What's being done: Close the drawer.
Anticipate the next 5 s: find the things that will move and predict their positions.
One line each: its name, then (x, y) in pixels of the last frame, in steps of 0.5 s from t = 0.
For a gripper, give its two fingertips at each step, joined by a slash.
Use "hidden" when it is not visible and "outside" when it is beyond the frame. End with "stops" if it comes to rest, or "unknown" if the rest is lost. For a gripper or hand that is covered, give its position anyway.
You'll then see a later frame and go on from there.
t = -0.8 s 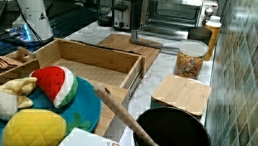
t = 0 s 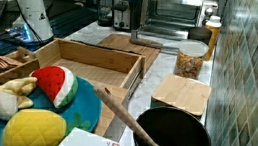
wooden drawer with black handle: (91, 68) (91, 68) (91, 68) (91, 68) (91, 68) (91, 68) (81, 78) (69, 91) (61, 99) hidden hidden
black robot gripper: outside (133, 12)/(135, 11) (129, 21)/(131, 21) (124, 33)/(126, 32) (118, 45)/(120, 44) (115, 51)/(117, 51) (106, 60)/(108, 59) (95, 70)/(97, 69) (87, 78)/(89, 77) (84, 81)/(87, 80) (84, 81)/(86, 80)

